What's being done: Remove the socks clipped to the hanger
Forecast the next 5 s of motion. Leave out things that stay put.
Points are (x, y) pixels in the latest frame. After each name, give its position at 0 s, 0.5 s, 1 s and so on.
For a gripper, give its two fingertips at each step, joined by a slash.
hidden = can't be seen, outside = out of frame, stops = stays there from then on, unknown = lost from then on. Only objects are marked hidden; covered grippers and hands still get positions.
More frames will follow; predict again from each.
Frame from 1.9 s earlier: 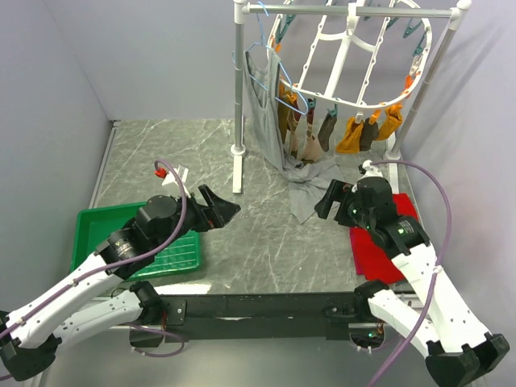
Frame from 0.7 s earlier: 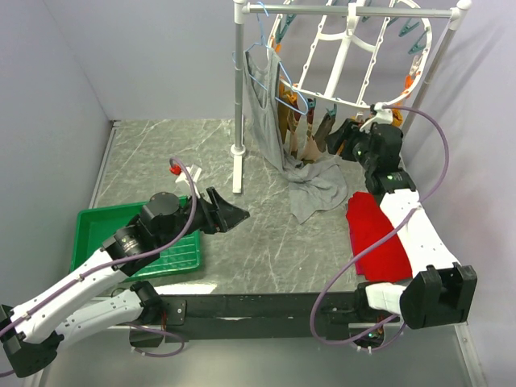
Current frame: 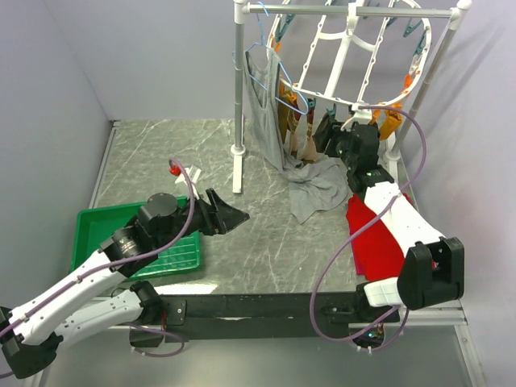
brown sock: (324, 132) (322, 137) (320, 141) (320, 142) (319, 141) (317, 142) (316, 143) (316, 145) (293, 158) (227, 189) (183, 216)
orange sock: hidden hidden (350, 136) (348, 136) (345, 137) (344, 140) stops
orange sock: (390, 123) (391, 123) (392, 123) (391, 124) hidden hidden (379, 134) hidden hidden hidden hidden
robot's left gripper: (234, 215)/(248, 215) (240, 209)/(259, 209) (281, 178)/(297, 178) (309, 171)/(324, 167) (321, 161)/(322, 161) (320, 163)/(321, 163) (320, 164)/(320, 164) (320, 165)/(321, 165) (318, 169)/(318, 169) (244, 192)/(244, 192) (177, 219)/(186, 211)
robot's right gripper: (317, 136)/(331, 137) (317, 145)/(317, 145) (332, 145)/(332, 145) (326, 153)/(326, 153) (324, 151)/(324, 151) (327, 113)/(348, 116) (319, 114)/(339, 116) (317, 111)/(333, 113) (324, 109)/(330, 110) stops

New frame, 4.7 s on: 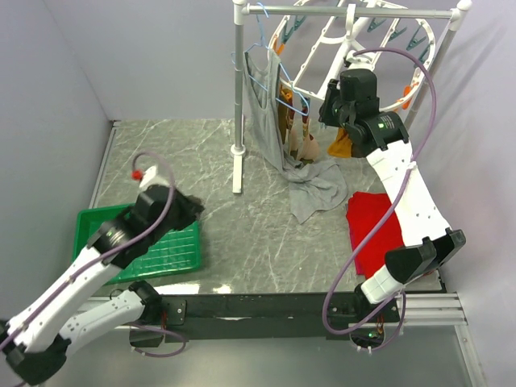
brown sock: (189, 209) (177, 221) (172, 225) (172, 225) hidden hidden hidden hidden hidden (172, 225) hidden
robot's left gripper: (201, 207)/(201, 207) (169, 225)/(189, 205) (213, 204)/(231, 194) (229, 205)/(243, 201) (253, 219)/(267, 217) (246, 218)/(262, 217) (243, 218)/(259, 217) (243, 219)/(259, 218) (266, 203)/(283, 202) (319, 171)/(334, 169) (339, 163)/(343, 161)
robot's right gripper: (322, 111)/(328, 112) (321, 111)/(328, 112) (315, 120)/(334, 122) (338, 140)/(360, 143) (336, 147)/(357, 152) (333, 144)/(352, 149) (340, 138)/(356, 142) (347, 141)/(347, 141) (343, 146)/(343, 146) (345, 139)/(345, 139) (341, 146)/(341, 146)

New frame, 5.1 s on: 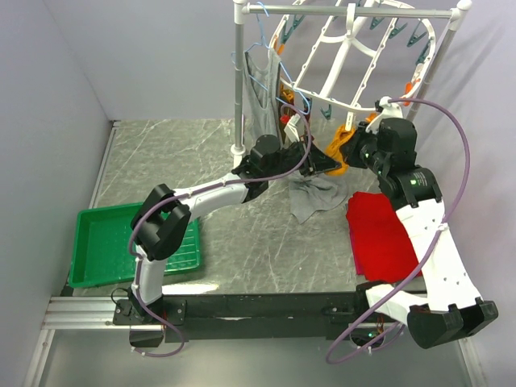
orange sock: (340, 149) (339, 156) (339, 156) (339, 156) (336, 165) (326, 192) (262, 208) (184, 220) (181, 246) stops
robot's left gripper: (340, 165)/(340, 165) (341, 172)/(341, 172) (341, 170)/(341, 170) (341, 171)/(342, 170) (342, 170)/(342, 170) (336, 188)/(337, 188) (267, 209)/(268, 209) (185, 217)/(186, 216) (163, 231)/(183, 209) (208, 212)/(224, 199) (253, 222)/(271, 217)
robot's right gripper: (342, 147)/(343, 147) (342, 123)/(359, 127) (340, 120)/(357, 124) (339, 116)/(354, 121) (338, 118)/(346, 120) (341, 117)/(346, 120) (342, 120)/(348, 122) (343, 119)/(349, 122) (342, 121)/(349, 123) (343, 131)/(361, 137) (358, 135)/(377, 140)

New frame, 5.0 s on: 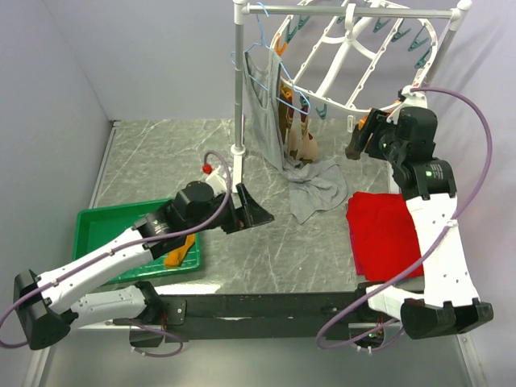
brown sock: (355, 142) (354, 141) (352, 141) (349, 142) (347, 145) (345, 147) (343, 149) (342, 150) (336, 155) (296, 171) (229, 186)
robot's left gripper: (255, 222)/(273, 217) (274, 214)/(289, 212) (280, 212)/(296, 210) (314, 175)/(336, 176) (336, 160)/(357, 163) (352, 158)/(353, 158) (352, 158)/(352, 158) (351, 169)/(351, 169) (351, 169)/(352, 169) (312, 199)/(312, 199) (220, 189)/(221, 189)
robot's right gripper: (357, 136)/(376, 141) (356, 142)/(371, 145) (361, 135)/(361, 135) (358, 132)/(358, 132) (351, 139)/(351, 139) (350, 142)/(350, 142) (348, 131)/(364, 135) (347, 122)/(361, 125) (352, 120)/(352, 120) stops

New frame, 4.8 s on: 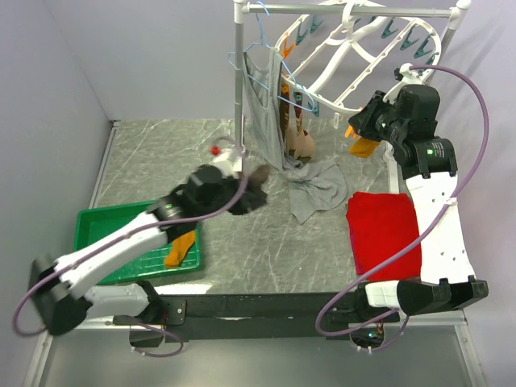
brown sock: (257, 182) (197, 191) (159, 196) (181, 183) (208, 185) (164, 196) (159, 213) (156, 223) hidden hidden hidden
orange sock: (368, 140) (369, 139) (369, 139) (369, 140) (371, 139) (371, 139) (370, 139) (371, 138) (372, 136) (370, 136) (378, 135)
robot's left gripper: (265, 201)/(266, 201) (186, 195)/(187, 195) (166, 219)/(166, 218) (193, 202)/(193, 202) (225, 204)/(225, 204) (182, 213)/(185, 210) (159, 234)/(176, 211) (209, 200)/(226, 187) (277, 202)/(298, 197) (297, 203)/(317, 201) (335, 157)/(357, 160)
robot's right gripper: (353, 120)/(355, 120) (353, 120)/(356, 121) (352, 120)/(354, 121) (350, 123)/(357, 125) (344, 127)/(365, 132) (343, 128)/(365, 133) (344, 128)/(366, 134) (354, 134)/(377, 140) (374, 136)/(397, 145) (381, 133)/(381, 133) (385, 121)/(385, 121)

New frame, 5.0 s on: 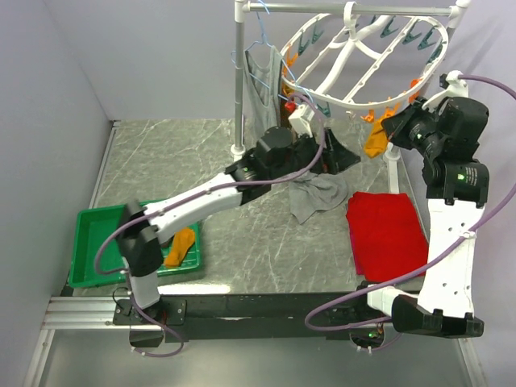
orange sock: (378, 135) (377, 147) (377, 149) (378, 152) (377, 154) (376, 156) (319, 191) (236, 212) (176, 231) (174, 247) (174, 247)
robot's left gripper: (338, 156)/(359, 158) (359, 152)/(374, 151) (373, 152)/(374, 152) (374, 159)/(375, 159) (374, 160)/(374, 160) (374, 162)/(374, 162) (335, 194)/(335, 194) (213, 203)/(213, 203) (165, 224)/(169, 219) (155, 226)/(172, 207) (180, 206)/(196, 192)
robot's right gripper: (385, 121)/(385, 121) (377, 132)/(377, 132) (376, 123)/(388, 128) (369, 114)/(389, 119) (370, 118)/(389, 122) (375, 120)/(378, 121) (373, 122)/(377, 122) (367, 122)/(377, 124) (361, 126)/(382, 131) (351, 149)/(378, 153) (302, 183)/(317, 183)

